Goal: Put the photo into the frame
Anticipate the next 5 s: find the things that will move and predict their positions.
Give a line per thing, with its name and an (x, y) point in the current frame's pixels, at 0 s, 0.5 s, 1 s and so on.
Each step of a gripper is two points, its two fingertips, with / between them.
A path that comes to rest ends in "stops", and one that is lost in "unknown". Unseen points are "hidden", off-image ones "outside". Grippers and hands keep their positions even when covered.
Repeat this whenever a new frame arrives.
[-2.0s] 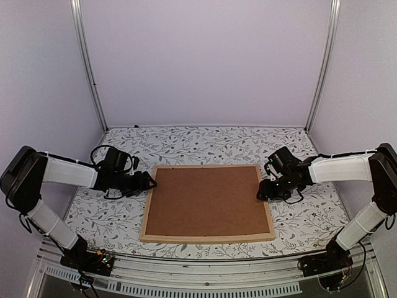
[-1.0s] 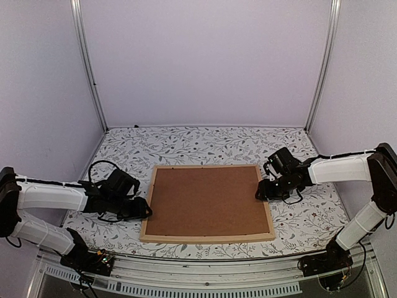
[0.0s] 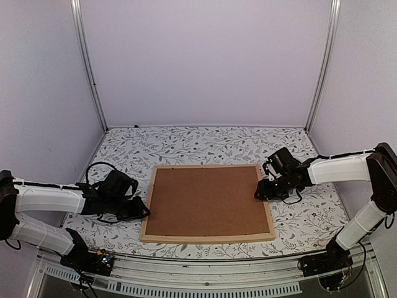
brown backing board: (207, 201) (207, 201) (207, 201) (207, 201) (204, 200) (202, 197) (201, 192) (202, 187) (205, 184) (210, 175) (207, 163)
robot's left gripper: (145, 215)/(149, 213) (144, 204)/(162, 199) (145, 203)/(164, 199) (146, 202)/(164, 198) (145, 202)/(163, 198) (144, 201)/(162, 198) (140, 201)/(160, 198) (144, 200)/(163, 196) (145, 191)/(166, 188) (145, 176)/(166, 174) (142, 170)/(156, 163)
robot's right gripper: (255, 197)/(267, 197) (257, 196)/(270, 197) (251, 192)/(263, 193) (249, 193)/(260, 194) (247, 190)/(258, 193) (249, 184)/(256, 189) (247, 172)/(251, 178) (242, 171)/(244, 175) (245, 171)/(246, 171) (254, 158)/(254, 158) (252, 145)/(252, 145)

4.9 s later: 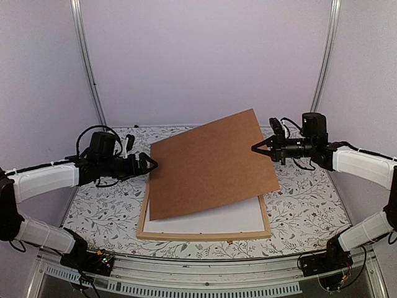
brown backing board: (208, 165) (204, 159) (202, 156) (200, 159) (196, 167) (193, 181) (194, 187) (197, 189) (199, 189) (202, 189) (204, 190)
robot's left gripper: (141, 171)/(157, 165) (150, 168)/(157, 162) (151, 166)/(154, 162) (151, 165)/(151, 164) (147, 168)/(147, 168) (147, 175)/(147, 175) (151, 180)/(151, 180) (155, 179)/(155, 179) (157, 179)/(157, 179) (160, 179)/(160, 179) (163, 181)/(163, 181)
robot's right gripper: (252, 149)/(253, 149) (251, 141)/(251, 141) (251, 141)/(251, 141) (252, 149)/(252, 150) (252, 160)/(255, 166) (262, 164)/(268, 170) (264, 165)/(271, 170) (264, 166)/(270, 171) (264, 166)/(271, 171) (264, 166)/(271, 172) (264, 172)/(270, 178)

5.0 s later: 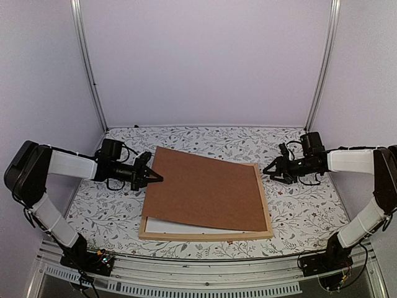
robot's left gripper: (163, 181)/(163, 181) (163, 186)/(165, 180) (159, 194)/(166, 182) (156, 197)/(168, 187) (155, 198)/(172, 192) (153, 195)/(172, 193) (154, 195)/(173, 192) (156, 194)/(174, 188) stops
robot's right gripper: (264, 172)/(270, 178) (264, 175)/(271, 180) (264, 177)/(271, 182) (263, 180)/(270, 185) (263, 180)/(270, 185) (263, 181)/(270, 186) (258, 189)/(269, 192) (248, 214)/(266, 211) (253, 225)/(274, 222) (257, 236)/(279, 233) (255, 235)/(275, 233)

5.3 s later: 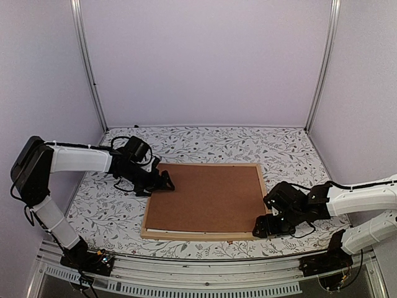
robot's left gripper: (156, 195)/(175, 189) (155, 193)/(174, 188) (154, 192)/(173, 188) (152, 192)/(173, 190) (151, 193)/(172, 192) (148, 192)/(170, 192) (140, 192)/(161, 192) (142, 202)/(155, 199) (146, 202)/(156, 199) (141, 199)/(154, 196) (144, 187)/(159, 184)
robot's right gripper: (253, 234)/(273, 232) (253, 232)/(270, 232) (250, 231)/(268, 232) (249, 230)/(268, 232) (249, 230)/(269, 231) (252, 230)/(273, 231) (256, 218)/(277, 220) (255, 209)/(275, 210) (252, 209)/(272, 210) (252, 203)/(272, 205) (253, 190)/(272, 192)

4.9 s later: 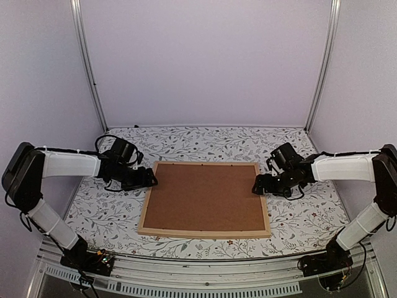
robot's left gripper: (141, 187)/(157, 183) (148, 187)/(159, 185) (150, 186)/(159, 185) (143, 183)/(161, 181) (142, 179)/(154, 176) (143, 182)/(152, 180) (143, 182)/(152, 180) (147, 180)/(156, 178) (151, 177)/(160, 177) (158, 175)/(168, 176) (154, 179)/(167, 181)
robot's right gripper: (253, 191)/(273, 193) (251, 190)/(270, 192) (248, 187)/(266, 189) (254, 185)/(271, 187) (259, 181)/(273, 184) (259, 182)/(273, 185) (259, 182)/(272, 185) (258, 183)/(268, 185) (256, 183)/(264, 184) (256, 181)/(263, 183) (254, 181)/(262, 182)

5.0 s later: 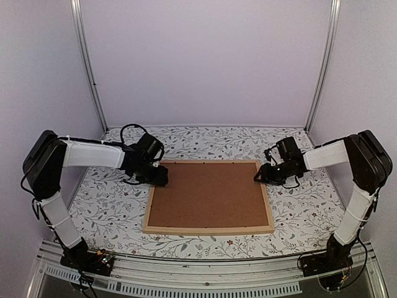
robot's left gripper: (154, 180)/(167, 181) (147, 181)/(157, 180) (147, 182)/(156, 181) (147, 180)/(156, 179) (148, 180)/(156, 179) (149, 177)/(158, 176) (140, 177)/(156, 175) (132, 200)/(147, 198) (134, 203)/(148, 201) (140, 202)/(154, 201) (143, 200)/(158, 200)

